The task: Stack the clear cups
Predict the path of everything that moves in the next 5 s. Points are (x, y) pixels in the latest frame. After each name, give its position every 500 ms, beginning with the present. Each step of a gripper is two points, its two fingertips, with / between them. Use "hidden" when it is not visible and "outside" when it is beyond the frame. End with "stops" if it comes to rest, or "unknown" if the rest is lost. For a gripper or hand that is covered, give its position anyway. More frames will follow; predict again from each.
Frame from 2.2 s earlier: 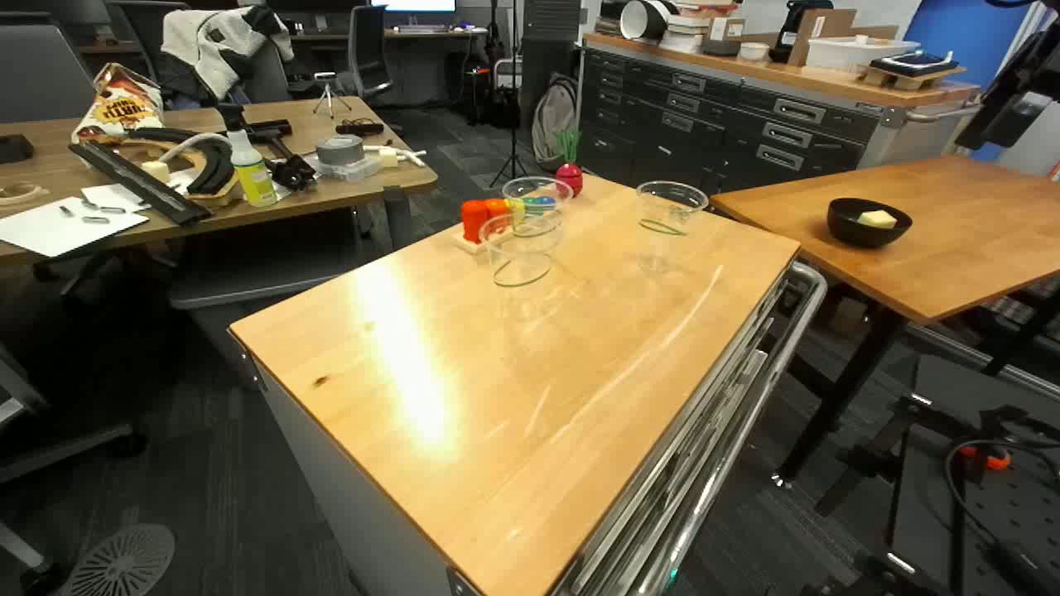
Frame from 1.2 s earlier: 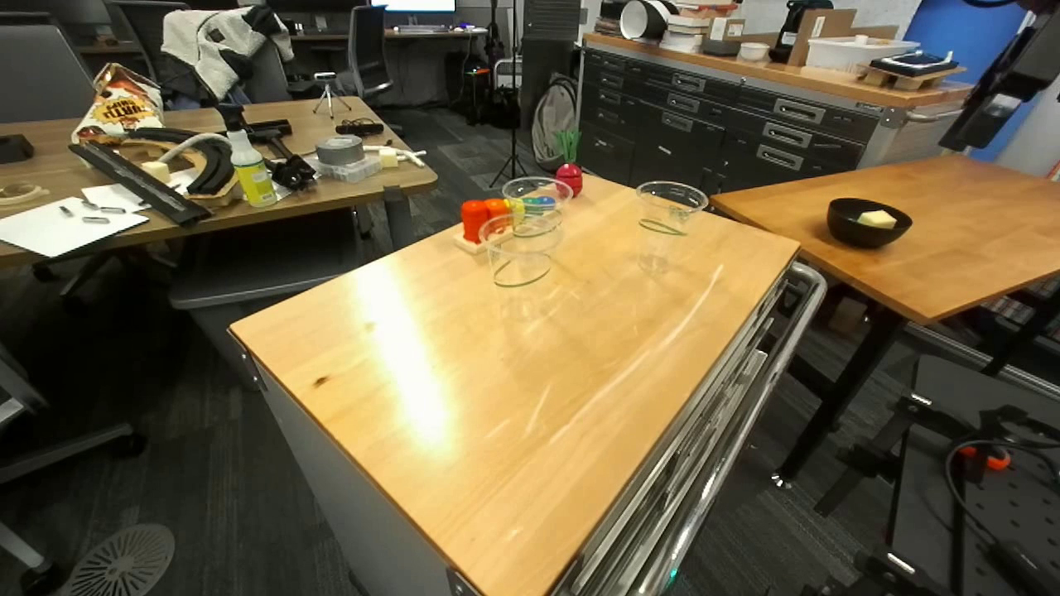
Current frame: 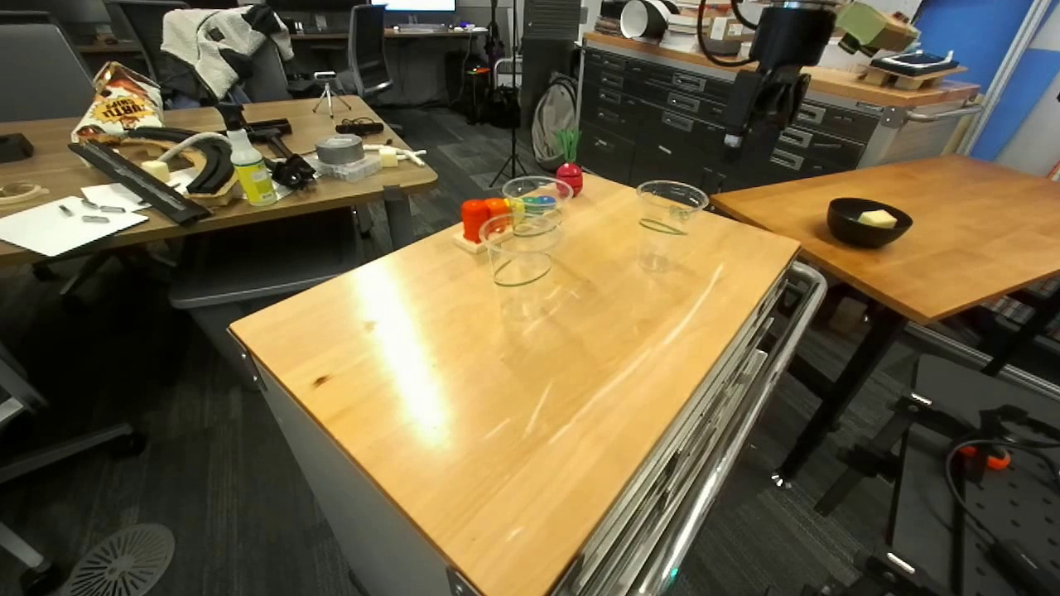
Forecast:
clear plastic cup: (666, 225) (666, 225) (667, 226) (667, 223) (672, 207) (662, 163) (617, 129) (559, 139) (552, 159) (546, 179) (538, 202)
gripper: (760, 160)/(729, 168) (728, 185)/(696, 192) (710, 214)/(688, 218) (691, 211)/(688, 212) (692, 202)/(690, 202) (701, 143)/(699, 143) (638, 106)/(636, 106) (584, 118)/(582, 118) (570, 120)/(568, 120) (573, 155)/(570, 155) (570, 162)/(549, 160)

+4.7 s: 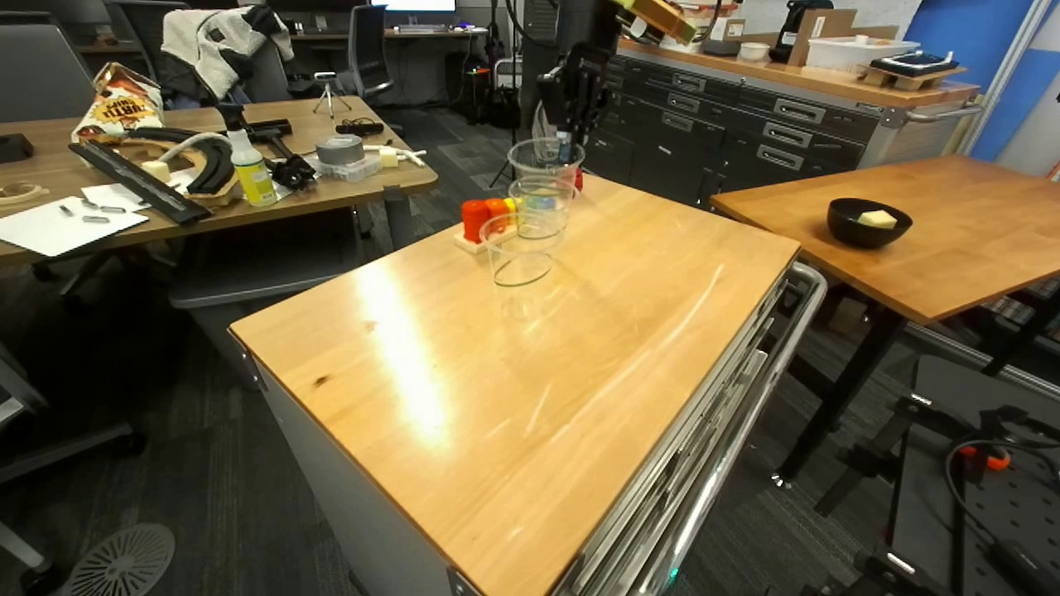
clear plastic cup: (543, 185) (536, 210) (533, 219) (533, 219) (533, 219) (532, 220) (528, 218) (529, 214) (555, 200) (577, 144) (580, 139)
clear plastic cup: (540, 222) (535, 222) (533, 222) (533, 222) (533, 222) (532, 223) (528, 222) (529, 219) (555, 205) (577, 149) (580, 145)
gripper: (572, 165)/(567, 165) (570, 152)/(541, 149) (583, 114)/(542, 110) (599, 155)/(560, 156) (587, 174)/(547, 175) (583, 205)/(545, 207) (548, 210)/(532, 211) (549, 203)/(547, 203) (576, 185)/(574, 185) (597, 133)/(595, 133) (604, 114)/(602, 113)

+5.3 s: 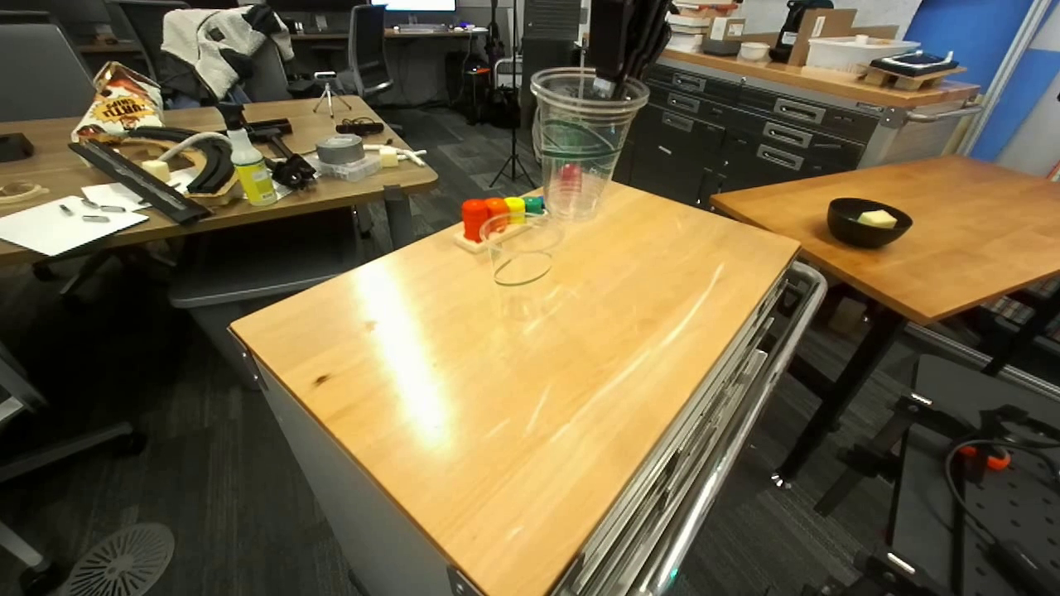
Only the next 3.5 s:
clear plastic cup: (581, 137) (551, 157) (528, 159) (525, 165) (526, 218) (522, 258) stops
clear plastic cup: (581, 144) (550, 163) (527, 166) (523, 171) (525, 223) (522, 263) stops
gripper: (597, 130)/(595, 129) (566, 159)/(564, 159) (541, 149)/(538, 148) (543, 152)/(541, 152) (552, 183)/(550, 183) (563, 181)/(539, 182) (599, 145)/(569, 158) (739, 82)/(722, 97)

